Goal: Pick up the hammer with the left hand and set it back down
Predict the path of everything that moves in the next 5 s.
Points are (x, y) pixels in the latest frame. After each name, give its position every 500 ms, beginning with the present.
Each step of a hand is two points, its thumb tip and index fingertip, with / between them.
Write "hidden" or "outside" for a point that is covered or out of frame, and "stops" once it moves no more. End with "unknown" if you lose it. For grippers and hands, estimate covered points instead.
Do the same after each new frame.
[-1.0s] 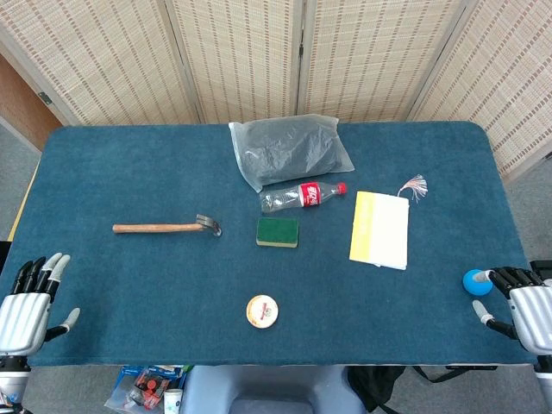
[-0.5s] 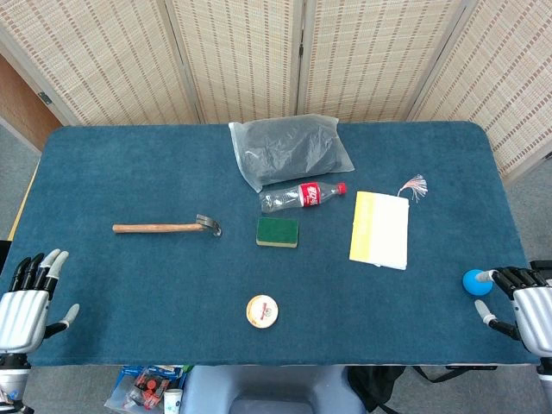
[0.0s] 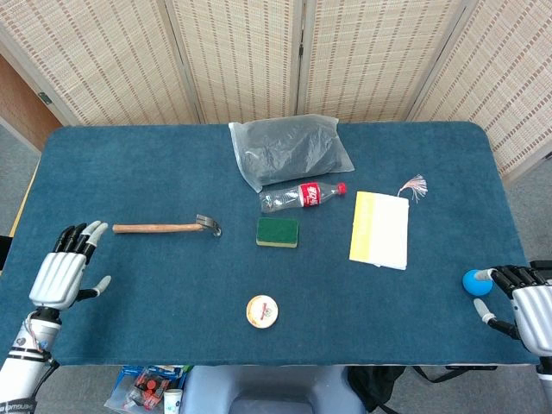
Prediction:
wooden-handled claw hammer: (171, 227) (171, 227) (171, 227) (171, 227) (170, 227) (173, 227) (187, 223) (214, 226) (229, 228) (225, 227) (223, 229)
left robot hand: (109, 277)/(106, 224) (154, 255)/(160, 210) (170, 245)/(177, 209) (175, 240)/(182, 215) (179, 235)/(183, 218) (185, 229)/(188, 217) (203, 225)/(207, 212) (230, 229)/(236, 216) (246, 233)/(253, 221) (243, 232)/(250, 221) (241, 234)/(248, 223)
right robot hand: (476, 300)/(475, 276) (482, 302)/(482, 278) (488, 304)/(487, 280) (491, 304)/(491, 281) (492, 304)/(492, 281) (491, 305)/(491, 281) (488, 305)/(488, 281) (489, 306)/(489, 282) (492, 307)/(492, 283) stops

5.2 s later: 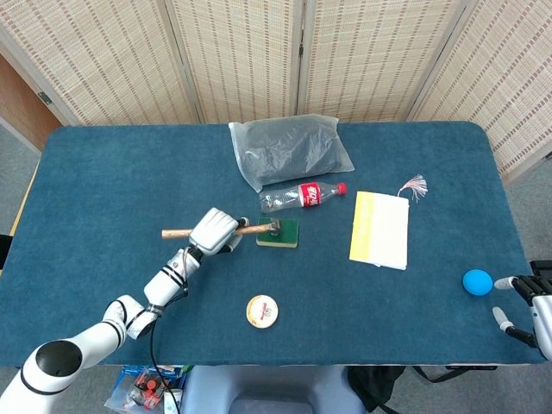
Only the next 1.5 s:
wooden-handled claw hammer: (223, 230) (200, 228) (189, 245) (191, 256)
left robot hand: (241, 235)/(248, 223) (218, 233)/(224, 220) (204, 248)/(214, 215) (181, 250)/(186, 200)

